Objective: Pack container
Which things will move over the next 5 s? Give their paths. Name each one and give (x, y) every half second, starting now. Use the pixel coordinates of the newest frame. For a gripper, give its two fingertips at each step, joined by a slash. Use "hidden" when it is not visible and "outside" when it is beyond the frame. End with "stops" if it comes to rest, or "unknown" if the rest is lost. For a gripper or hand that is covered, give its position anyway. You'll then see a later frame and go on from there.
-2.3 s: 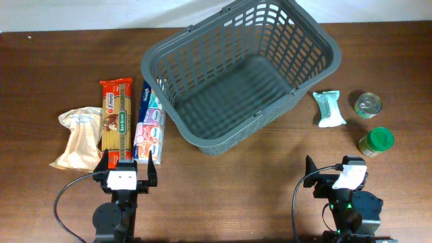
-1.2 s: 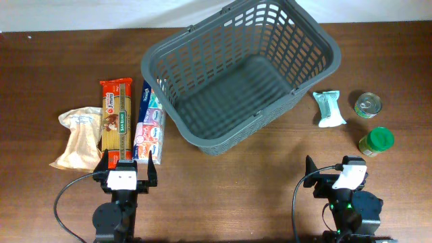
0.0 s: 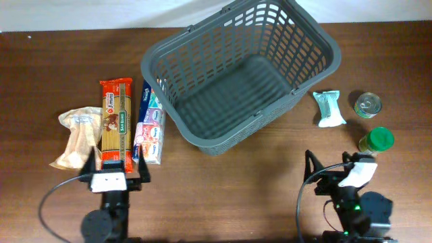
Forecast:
grey plastic basket: (241, 76) (241, 76) (241, 76) (241, 76) (241, 75) (241, 67) (240, 54) (241, 51) stops
robot's left gripper: (98, 149)/(139, 147) (25, 105)/(77, 93) (30, 75)/(79, 66) (55, 86)/(96, 79) (74, 113)/(111, 107) (74, 114)/(111, 108) (74, 114)/(111, 108) (74, 114)/(111, 108) (74, 114)/(111, 107) (113, 125)/(144, 122) (132, 137)/(161, 136)
robot's right gripper: (309, 151)/(340, 152) (334, 84)/(373, 89) (330, 12)/(365, 18) (308, 26)/(336, 27) (305, 37)/(324, 37) (306, 45)/(309, 45) (312, 55)/(314, 56) (313, 54)/(316, 55) (309, 36)/(336, 41) (424, 12)/outside outside

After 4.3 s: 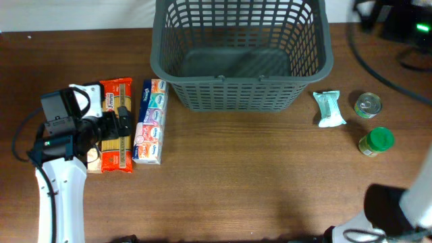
multicoloured tissue multipack: (150, 122) (149, 122) (149, 122) (144, 108) (122, 41) hidden (255, 16) (248, 36) (242, 57) (241, 61) (241, 61)
robot's left gripper: (96, 121)/(130, 117) (125, 133)/(156, 132) (133, 133)/(162, 134) (141, 137)/(150, 138) (106, 63)/(111, 64) outside (224, 10)/(226, 16) (218, 22)/(225, 47) outside/(169, 8) (68, 85)/(103, 83) (102, 126)/(128, 122)
robot's right gripper: (359, 4)/(402, 13) outside outside stops

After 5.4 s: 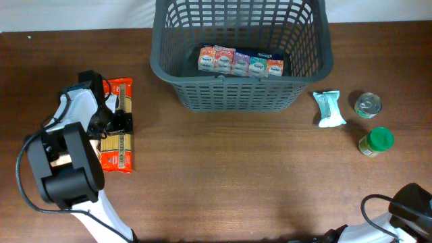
red spaghetti packet: (116, 125) (116, 125) (121, 123) (125, 119) (82, 24) hidden (233, 61) (238, 73) (239, 82) stops
robot's left gripper: (105, 136)/(132, 131) (106, 134)/(132, 129) (113, 126)/(138, 125) (126, 121)/(128, 121) (81, 13)/(84, 13) outside (232, 49)/(232, 51) (237, 65)/(236, 76) (172, 0)/(198, 35) (37, 72)/(73, 74) (77, 138)/(103, 133)

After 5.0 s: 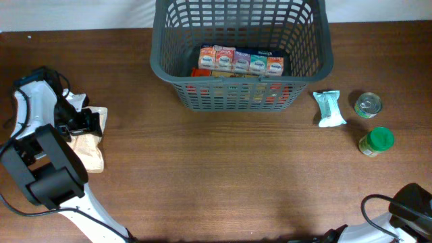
beige paper pouch: (80, 140) (75, 136) (81, 136) (85, 120) (89, 55) (199, 69) (232, 82) stops
robot's left gripper: (77, 138)/(103, 133) (75, 136)/(101, 133) (89, 136)/(89, 136) (96, 131)/(96, 131) (79, 48)/(79, 48) outside (255, 23)/(256, 30) outside/(293, 36) outside (52, 38)/(101, 44) (55, 43)/(103, 49)
robot's right gripper: outside outside outside outside outside outside outside outside outside outside (381, 111)/(407, 130)

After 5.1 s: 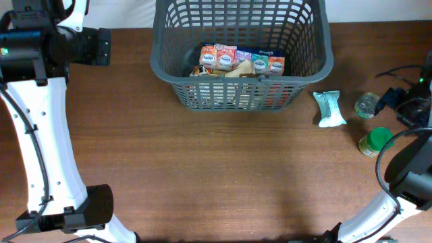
green-lidded jar: (376, 142) (375, 142) (375, 140) (382, 114) (364, 32) (290, 25) (283, 62) (279, 64) (275, 67) stops
robot's right gripper: (377, 115)/(403, 134) (364, 131)/(389, 149) (366, 137)/(377, 146) (386, 115)/(399, 126) (339, 18)/(360, 18) (278, 36)/(294, 35) (265, 59)/(296, 59) outside (421, 53)/outside (375, 89)/(401, 109) (359, 89)/(382, 108)

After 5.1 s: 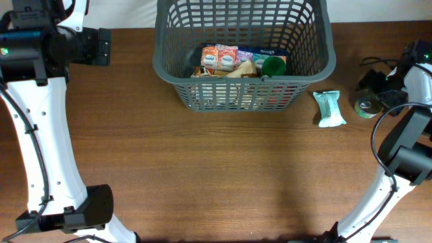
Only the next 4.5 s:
robot's right gripper: (358, 90)/(381, 109) (355, 94)/(376, 112) (358, 98)/(372, 110) (359, 101)/(375, 113) (371, 20)/(395, 29) (266, 25)/(289, 22) (243, 66)/(263, 62) (273, 17)/(316, 9) (424, 38)/outside (334, 86)/(360, 97)

